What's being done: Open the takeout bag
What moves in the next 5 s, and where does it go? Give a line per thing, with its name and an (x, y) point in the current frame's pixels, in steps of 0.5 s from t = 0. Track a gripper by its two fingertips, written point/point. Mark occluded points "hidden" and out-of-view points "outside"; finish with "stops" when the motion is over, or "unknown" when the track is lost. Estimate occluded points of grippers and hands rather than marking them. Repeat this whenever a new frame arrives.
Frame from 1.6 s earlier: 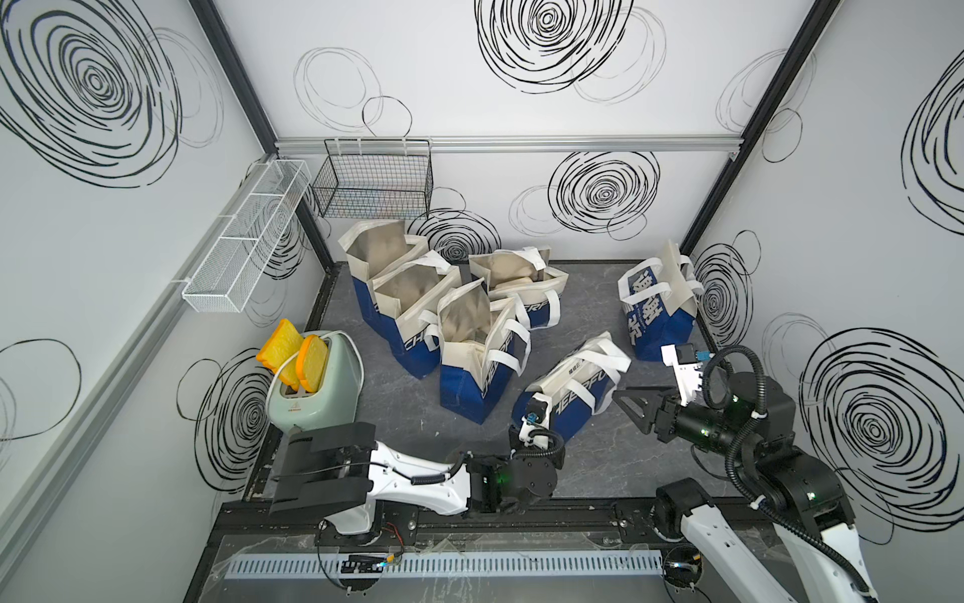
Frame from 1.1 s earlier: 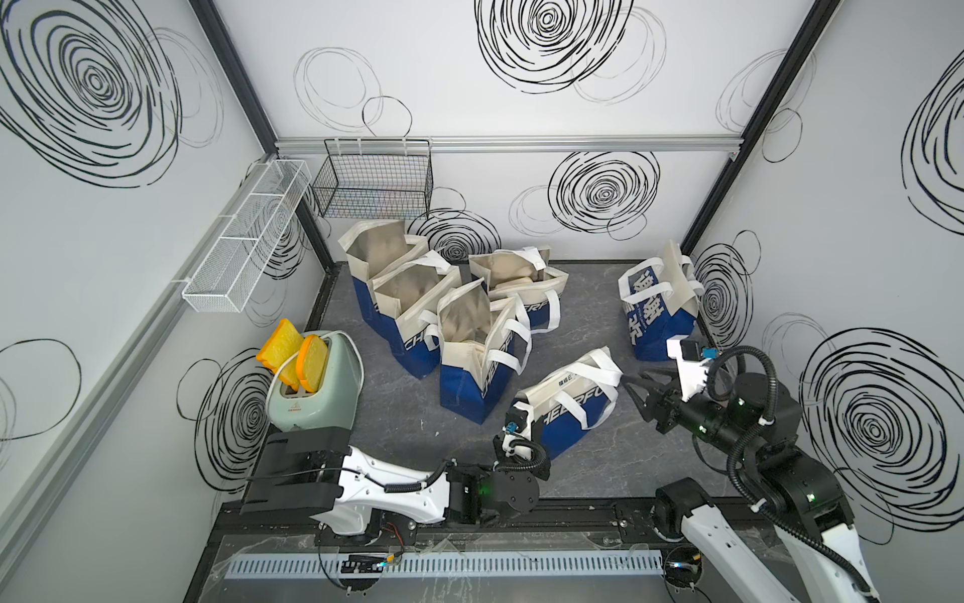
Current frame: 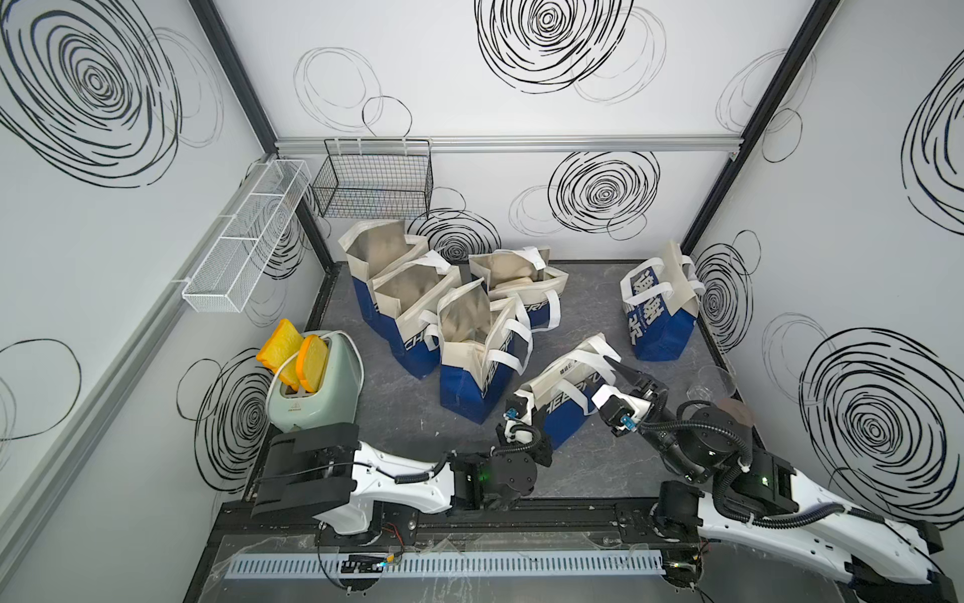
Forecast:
right gripper: (600, 375)/(605, 357) (585, 382)/(592, 365) (570, 388)/(578, 373) (558, 394)/(565, 380) (552, 396)/(559, 382) (551, 395)/(558, 382) (557, 386)/(565, 375) (571, 371)/(582, 360) (562, 406)/(570, 395) (555, 398)/(563, 386) (549, 392)/(557, 378)

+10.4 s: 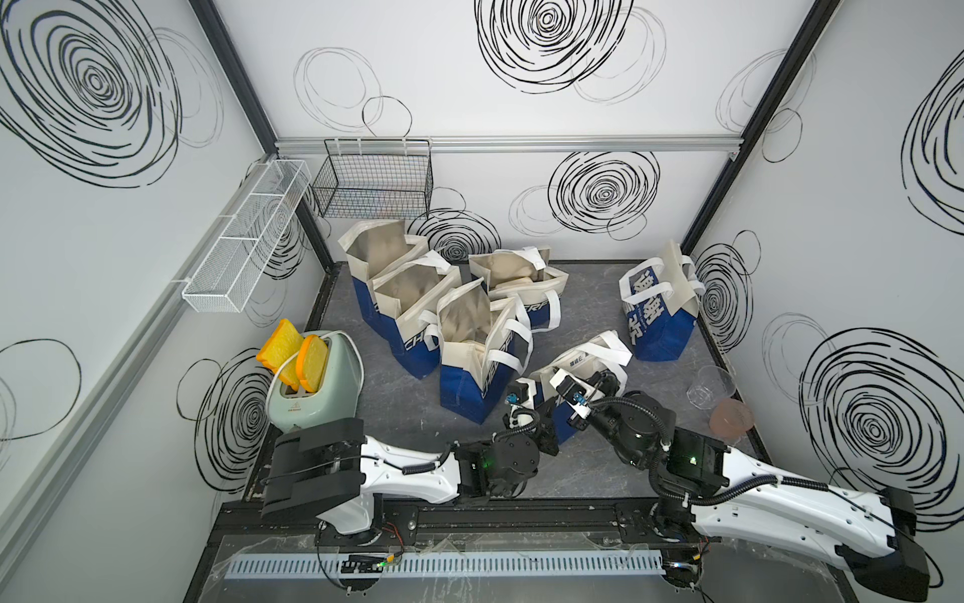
right gripper: (553, 378)/(563, 371) (560, 377)/(572, 367) (556, 386)/(567, 373) (552, 395)/(561, 379) (551, 400)/(561, 381) (553, 401)/(565, 379) (550, 398)/(563, 375) (545, 391)/(559, 369) (543, 383)/(556, 363) (543, 376)/(557, 359) (543, 373)/(556, 359)

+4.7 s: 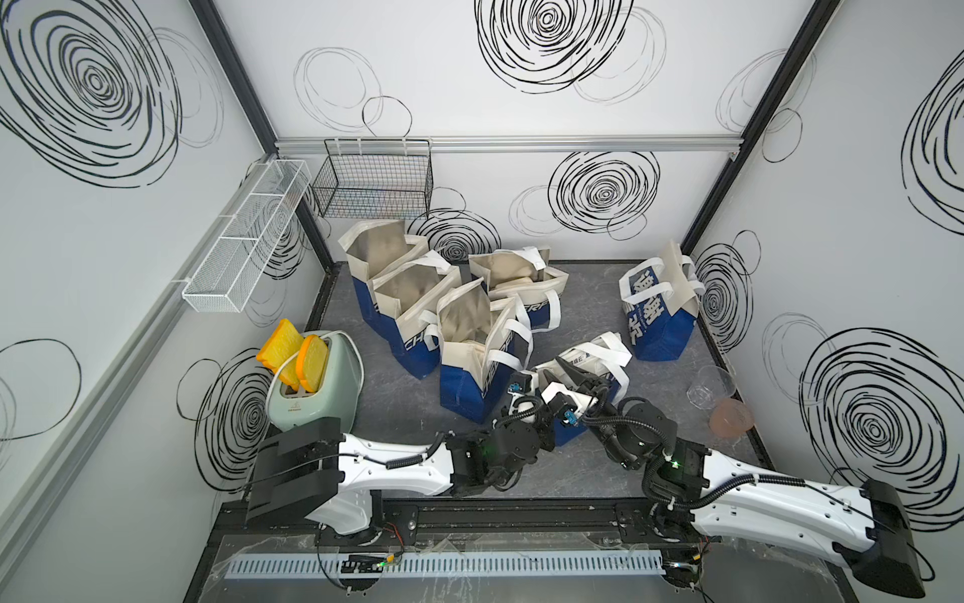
right gripper: (544, 372)/(557, 357) (542, 374)/(555, 361) (540, 376)/(552, 364) (537, 364)/(549, 352) (535, 348)/(545, 337) (541, 334)/(551, 325) (583, 333)/(593, 332) (581, 389)/(586, 371) (572, 395)/(579, 377) (569, 385)/(578, 370) (566, 379)/(575, 365)

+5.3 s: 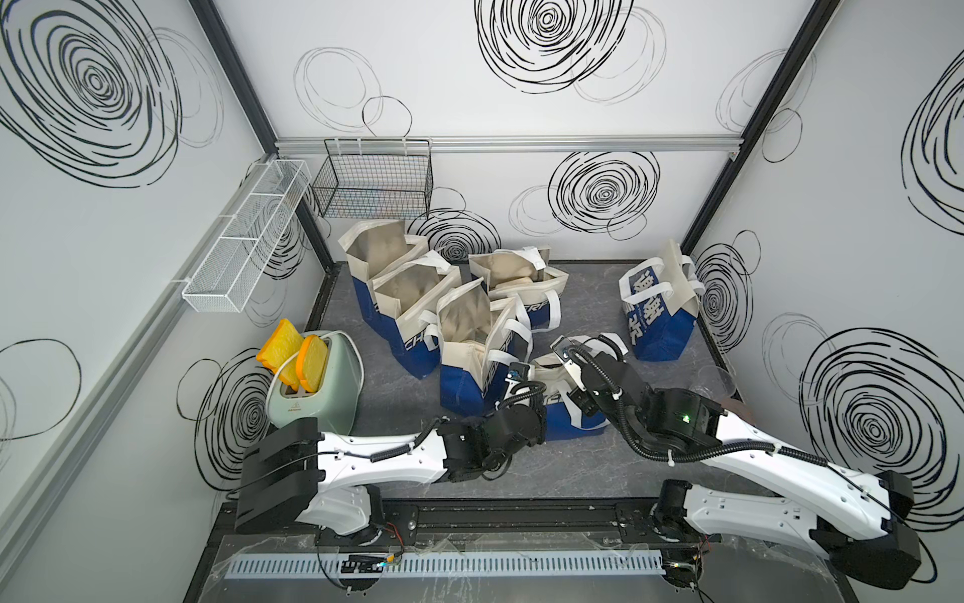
blue and white takeout bag: (575, 389) (575, 386) (578, 377) (575, 369) (567, 355) (570, 350) (573, 350) (570, 349) (563, 343) (552, 331) (540, 317)
blue and white takeout bag: (480, 348) (480, 348) (480, 350) (476, 348) (468, 347) (468, 347) (468, 347) (468, 347) (468, 347) (467, 348) (461, 351)
blue and white takeout bag: (518, 289) (518, 289) (518, 289) (518, 289) (518, 289) (518, 289) (518, 289) (518, 289) (517, 287) (513, 282) (499, 265)
left gripper: (526, 365)/(532, 366) (524, 366)/(530, 368) (526, 371)/(532, 372) (527, 368)/(533, 370) (526, 356)/(532, 358) (531, 351)/(537, 353) (536, 357)/(550, 359) (526, 390)/(547, 389) (515, 433)/(533, 427) (521, 448)/(541, 445) (529, 446)/(548, 446)
right gripper: (568, 378)/(577, 363) (575, 360)/(583, 347) (584, 336)/(590, 330) (575, 327)/(582, 321) (603, 314)/(612, 310) (625, 327)/(634, 321) (622, 366)/(629, 356) (602, 403)/(610, 393) (581, 408)/(590, 398) (570, 383)/(579, 375) (562, 359)/(571, 352)

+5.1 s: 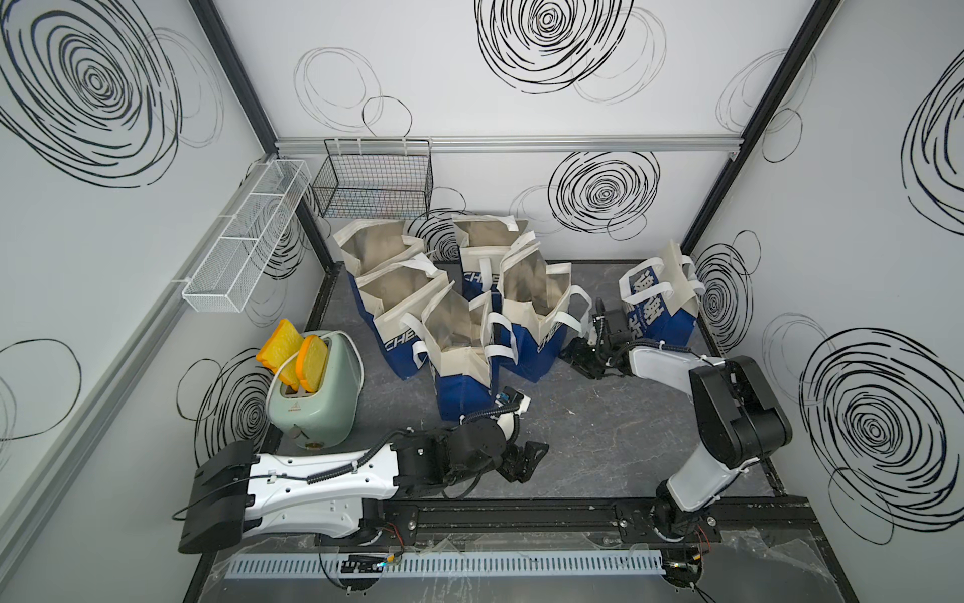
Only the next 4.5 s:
left gripper: (530, 445)/(550, 445) (541, 436)/(563, 437) (550, 435)/(572, 437) (559, 434)/(581, 437) (561, 433)/(584, 435) (559, 430)/(581, 432) (554, 429)/(577, 432) (559, 433)/(583, 437) (562, 439)/(586, 445) (563, 443)/(587, 450)
right gripper: (560, 354)/(569, 347) (578, 344)/(586, 333) (633, 306)/(642, 297) (688, 268)/(697, 261) (685, 288)/(693, 277) (690, 325)/(697, 311) (682, 345)/(688, 332) (687, 335)/(694, 321) (684, 332)/(691, 318) (684, 325)/(692, 311)

